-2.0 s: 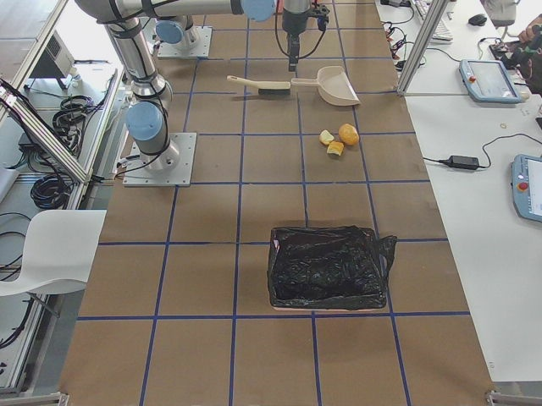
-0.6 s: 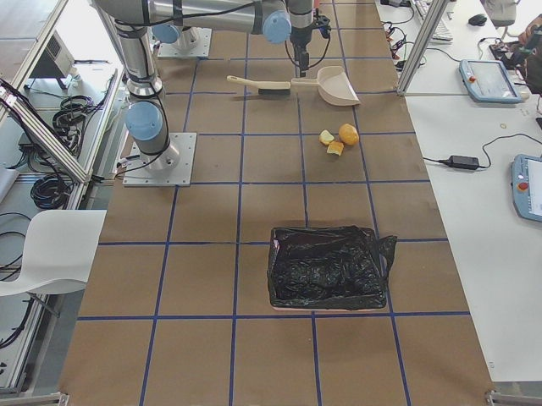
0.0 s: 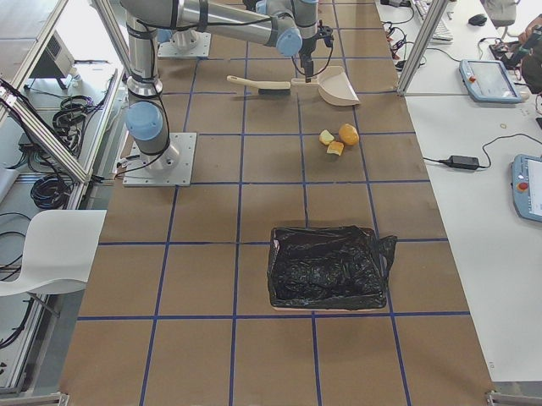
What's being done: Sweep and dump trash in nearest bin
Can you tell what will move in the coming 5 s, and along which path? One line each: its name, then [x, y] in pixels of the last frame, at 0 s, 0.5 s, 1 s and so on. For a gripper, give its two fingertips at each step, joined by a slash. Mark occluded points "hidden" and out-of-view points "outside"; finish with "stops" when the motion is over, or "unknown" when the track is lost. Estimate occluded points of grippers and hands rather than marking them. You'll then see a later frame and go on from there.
robot's left gripper: [252, 26]/[246, 37] [241, 43]/[236, 56] [239, 58]/[235, 70] [240, 71]/[237, 84] [240, 73]/[237, 86] [239, 76]/[237, 86] [238, 80]/[237, 84] [239, 77]/[238, 81] [236, 65]/[235, 69] [243, 41]/[242, 45] [261, 1]/[261, 5]

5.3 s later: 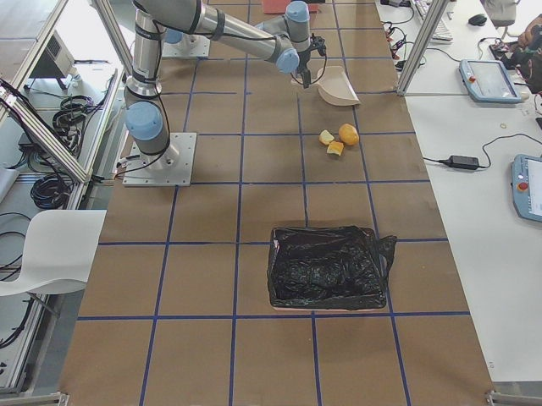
beige dustpan: [333, 85] [333, 85] [333, 85] [333, 85] [333, 85] [335, 83] [344, 82] [357, 81] [353, 104] [348, 131] [342, 156]
robot's right gripper: [300, 73]/[306, 87] [297, 74]/[303, 88] [296, 80]/[300, 89] [297, 81]/[301, 89] [298, 82]/[301, 88] [300, 81]/[302, 86] [307, 79]/[309, 84] [319, 81]/[323, 86] [325, 102]/[330, 107] [325, 139]/[333, 143] [321, 176]/[331, 179]

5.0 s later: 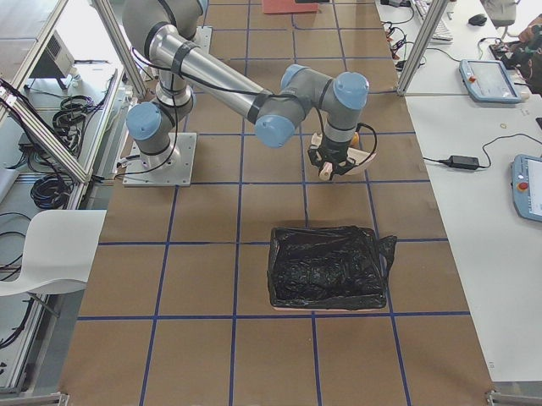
beige hand brush with black bristles: [307, 0] [307, 0] [306, 6] [304, 27] [309, 62] [313, 90] [313, 111] [313, 121] [314, 124] stops
beige dustpan: [342, 156] [338, 165] [336, 171] [340, 169] stops
robot's left gripper: outside outside outside [277, 19]/[277, 23] [284, 57]/[284, 61] [282, 89]/[284, 93] [281, 111]/[283, 115] [283, 125]/[286, 129] [279, 125]/[281, 129] stops
robot's right gripper: [321, 174]/[331, 178] [328, 193]/[338, 195] [338, 197]/[347, 197] [338, 193]/[348, 194] stops

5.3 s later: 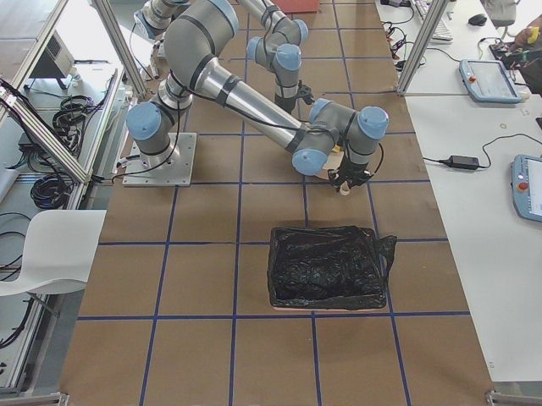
beige hand brush with black bristles: [316, 126] [318, 129] [320, 132] [317, 137] [312, 139] [309, 137] [316, 126] [333, 115] [353, 112] [352, 122] [344, 129]
yellow-orange bread chunk: [335, 149] [336, 151] [336, 153] [337, 158] [337, 161] [337, 163] [338, 162] stops
robot's left gripper: [283, 129]/[285, 133] [285, 131]/[287, 135] [288, 134]/[290, 139] [289, 138]/[290, 143] [282, 141]/[281, 146] [284, 135]/[282, 140] [288, 119]/[287, 124] [309, 104]/[310, 109] [323, 112]/[323, 117] [320, 116]/[320, 121] [315, 122]/[313, 127]

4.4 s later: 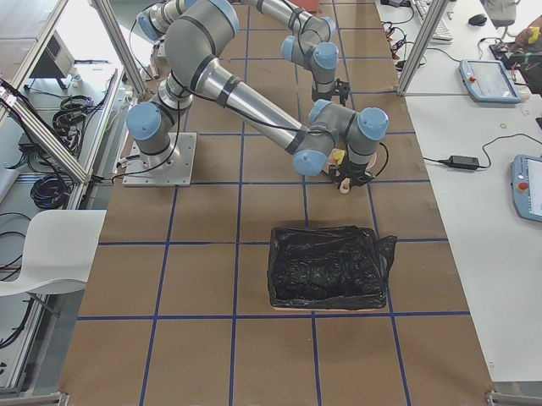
beige hand brush with black bristles: [353, 121] [345, 128] [339, 132] [331, 122] [324, 106] [307, 91] [280, 77] [271, 77] [269, 80] stops
beige dustpan: [347, 163] [347, 163] [347, 163] [348, 163] [349, 162] [351, 160] [355, 156] [357, 161] [356, 171] [343, 204] [331, 238]
round orange bread roll: hidden hidden [347, 152] [347, 152] [347, 152] [346, 152] hidden hidden [355, 159] [342, 192] [328, 225]
pale yellow food wedge: [336, 155] [336, 155] [334, 158] [334, 159] [334, 158] [334, 158] hidden hidden [341, 169] [324, 199] [307, 229]
yellow-orange bread chunk: [340, 160] [340, 160] [340, 162] [341, 162] [341, 162] [341, 162] hidden hidden [342, 175] [328, 209] [313, 243]
robot's left gripper: [321, 115]/[320, 120] [316, 121]/[314, 126] [312, 125]/[309, 129] [311, 119]/[308, 123] [304, 96]/[301, 101] [282, 75]/[281, 80] [251, 64]/[250, 68] [243, 69]/[243, 73] [244, 73]/[243, 77] stops
robot's right gripper: [339, 187]/[348, 189] [339, 187]/[347, 189] [339, 187]/[347, 189] [339, 187]/[348, 188] [339, 187]/[347, 189] [340, 184]/[349, 186] [340, 183]/[349, 185] [333, 181]/[342, 185] [314, 196]/[323, 202] [289, 225]/[298, 233] [255, 264]/[263, 273]

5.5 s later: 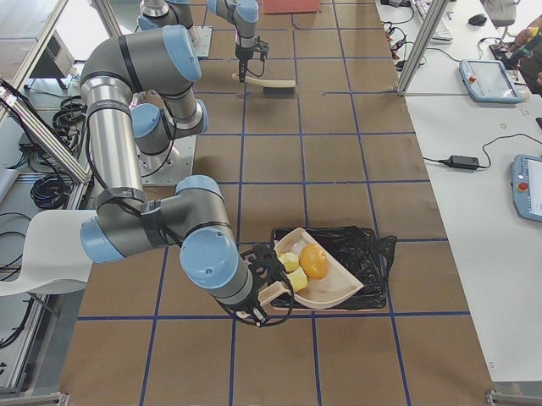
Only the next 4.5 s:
beige dustpan: [317, 274] [318, 279] [320, 283] [324, 286] [327, 282] [331, 275] [341, 231] [351, 183] [361, 148] [369, 122]
round orange bread roll: [313, 261] [310, 255] [306, 250] hidden hidden hidden hidden [313, 248] stops
pale yellow food wedge: [289, 261] [292, 268] [295, 274] hidden hidden hidden hidden [293, 269] stops
yellow-orange bread chunk: [296, 280] [300, 283] [303, 286] [312, 280] hidden hidden hidden [326, 269] stops
robot's left gripper: [243, 76]/[243, 82] [245, 74]/[244, 82] [253, 65]/[252, 75] [275, 31]/[273, 42] [289, 4]/[285, 15] outside/[283, 0] outside outside stops
robot's right gripper: [250, 304]/[258, 314] [251, 317]/[260, 326] [268, 314]/[279, 322] [282, 317]/[294, 324] [297, 312]/[311, 316] [306, 307]/[321, 309] [311, 255]/[326, 258] [313, 194]/[324, 199] [321, 156]/[329, 162] [331, 124]/[338, 129]

